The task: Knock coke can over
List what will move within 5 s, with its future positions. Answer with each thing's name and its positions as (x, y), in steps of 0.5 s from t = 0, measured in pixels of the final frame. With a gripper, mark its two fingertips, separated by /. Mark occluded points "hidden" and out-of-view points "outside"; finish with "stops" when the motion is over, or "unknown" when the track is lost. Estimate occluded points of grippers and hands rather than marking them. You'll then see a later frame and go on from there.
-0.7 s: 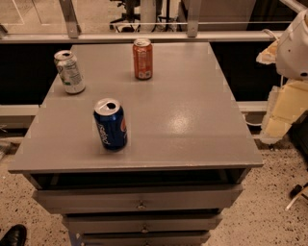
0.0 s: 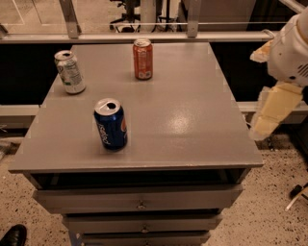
red coke can: (143, 59) (143, 59) (143, 59) (143, 59) (143, 59) (143, 59) (143, 59) (143, 59) (143, 59) (143, 59) (136, 62)
robot gripper: (257, 136)/(252, 57) (228, 119)/(231, 48) (199, 101)/(210, 39) (190, 96)/(204, 37) (181, 91)/(198, 35) (169, 86)/(191, 35) (154, 80)/(180, 37) (143, 74)/(171, 39) (136, 73)/(161, 40) (130, 73)/(152, 40) (124, 77)/(142, 43)

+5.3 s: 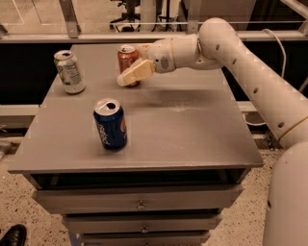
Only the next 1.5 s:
red coke can: (129, 66) (118, 73) (111, 77) (95, 92)
robot gripper: (120, 81)/(136, 48) (112, 86)/(121, 51) (107, 86)/(112, 49) (106, 84)/(109, 48)

